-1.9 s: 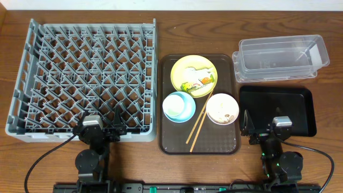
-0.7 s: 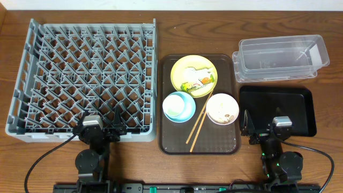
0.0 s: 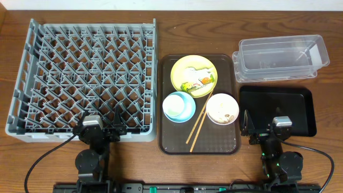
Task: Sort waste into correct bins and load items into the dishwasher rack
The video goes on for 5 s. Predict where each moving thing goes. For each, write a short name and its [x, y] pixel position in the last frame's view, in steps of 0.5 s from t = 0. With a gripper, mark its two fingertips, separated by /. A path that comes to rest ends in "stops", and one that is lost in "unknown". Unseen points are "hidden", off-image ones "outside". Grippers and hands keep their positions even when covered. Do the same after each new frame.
robot's left gripper: [88, 106]/[118, 106] [88, 106]/[118, 106] [88, 106]/[118, 106] [92, 110]/[121, 109] [90, 102]/[120, 100] [98, 103]/[126, 100] stops
robot's right gripper: [247, 111]/[275, 109] [247, 111]/[275, 109] [247, 111]/[275, 109] [246, 112]/[273, 111] [244, 94]/[273, 94] [230, 80]/[256, 76] [199, 66]/[220, 62] [192, 75]/[209, 73] [201, 68]/[202, 68] [256, 47]/[258, 47] [249, 52]/[272, 54]

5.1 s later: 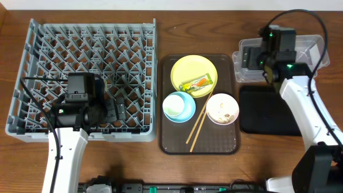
green and orange snack wrapper: [197, 84] [197, 84] [196, 85] [199, 83] [201, 81] [203, 81] [203, 82] [203, 84] [209, 68] [220, 41] [255, 59]
yellow plate: [194, 76] [194, 76] [194, 76] [200, 72] [206, 68] [208, 68] [208, 72] [208, 75] stops
wooden chopstick: [199, 117] [199, 117] [199, 117] [199, 117] [199, 117] [198, 118] [196, 119] [194, 121] stops
robot's right gripper: [242, 53]/[264, 53] [201, 85]/[213, 63] [195, 98]/[202, 78] [195, 97]/[200, 80] [198, 87]/[198, 87] [201, 89]/[201, 88] [195, 90]/[206, 78] [196, 91]/[208, 78] [203, 86]/[203, 85] [228, 50]/[228, 50] [269, 48]/[271, 50]

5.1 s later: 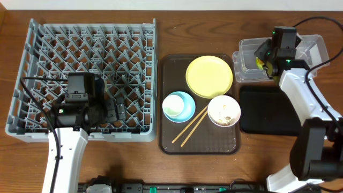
pale pink bowl: [224, 111] [224, 111] [224, 111] [225, 110] [229, 105] [233, 100] [254, 100] [256, 101] [268, 98] [280, 101] [292, 104]
rice food scraps: [225, 113] [225, 113] [225, 113] [225, 113] hidden hidden [256, 106] [261, 108] [271, 110] [273, 110] [275, 110]
robot's right gripper: [264, 46]/[273, 56] [251, 51]/[265, 55] [209, 96]/[222, 93] [204, 114]/[212, 112] [210, 112]/[210, 112] [213, 102]/[213, 102] [245, 93]/[245, 93] [256, 93]/[256, 93] [273, 90]/[273, 90] [291, 94]/[291, 94] [301, 96]/[301, 96]

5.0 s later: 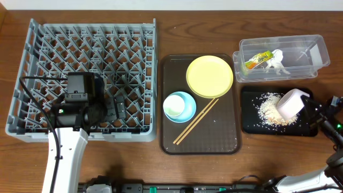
pale pink bowl: [292, 104] [264, 93] [236, 74] [213, 70] [203, 74] stops
white cup: [174, 105] [174, 105] [174, 105] [174, 105] [174, 105] [175, 107] [179, 105] [178, 95] [174, 88] [174, 90] [176, 85]
robot's left gripper: [98, 102]/[126, 99] [98, 102]/[126, 99] [98, 102]/[126, 99] [98, 102]/[126, 99] [98, 102]/[126, 99] [98, 102]/[126, 99] [98, 102]/[126, 99] [116, 92]/[140, 91] [158, 76]/[166, 78] [183, 85]/[183, 88] [184, 87]/[185, 88]
robot's right gripper: [301, 96]/[301, 96] [276, 85]/[276, 85] [229, 76]/[229, 76] [203, 79]/[203, 79] [197, 78]/[201, 76] [181, 102]/[186, 99] [186, 102]/[186, 102] [196, 73]/[196, 73] [181, 80]/[181, 80] [180, 78]/[180, 78] [187, 71]/[187, 71]

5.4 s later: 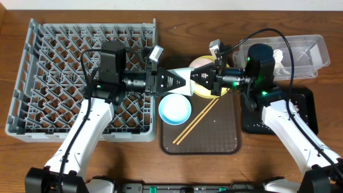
white cup: [178, 81] [175, 83] [176, 83] [154, 80] [112, 98] [106, 106] [107, 105] hidden [107, 105] stops
robot's left gripper: [184, 83]/[186, 84] [184, 81]/[186, 83] [184, 80]/[187, 82] [150, 73]/[163, 73] [94, 88]/[111, 83] [99, 101]/[116, 95] [94, 99]/[118, 92] [123, 86]/[148, 87] [176, 92]/[196, 100] [192, 111]/[200, 115] [205, 103]/[205, 104]
robot's right gripper: [187, 74]/[187, 74] [184, 76]/[184, 76] [184, 78]/[185, 75] [193, 90]/[197, 88] [208, 93]/[214, 91] [210, 92]/[217, 90] [206, 93]/[221, 88] [211, 92]/[226, 89] [245, 88]/[263, 91] [249, 89]/[266, 93] [249, 89]/[266, 93]

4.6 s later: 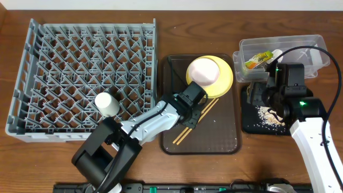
light blue bowl: hidden hidden [136, 56] [123, 48] [115, 49] [111, 54] [107, 58] stops
robot's left gripper: [194, 113]/[199, 115] [205, 99]/[206, 99] [151, 48]/[151, 48] [123, 32]/[123, 32] [116, 39]/[116, 38] [102, 41]/[103, 35] [90, 47]/[91, 39] [81, 47]/[84, 39] [73, 47]/[82, 36] [129, 52]/[150, 50] [173, 51]/[196, 61]
robot's right gripper: [249, 89]/[266, 93] [249, 89]/[266, 93] [249, 90]/[266, 93] [249, 90]/[266, 93] [249, 91]/[266, 94] [249, 92]/[266, 95] [249, 93]/[266, 96] [249, 93]/[266, 96] [248, 93]/[266, 97] [253, 99]/[273, 103] [268, 106]/[289, 113]

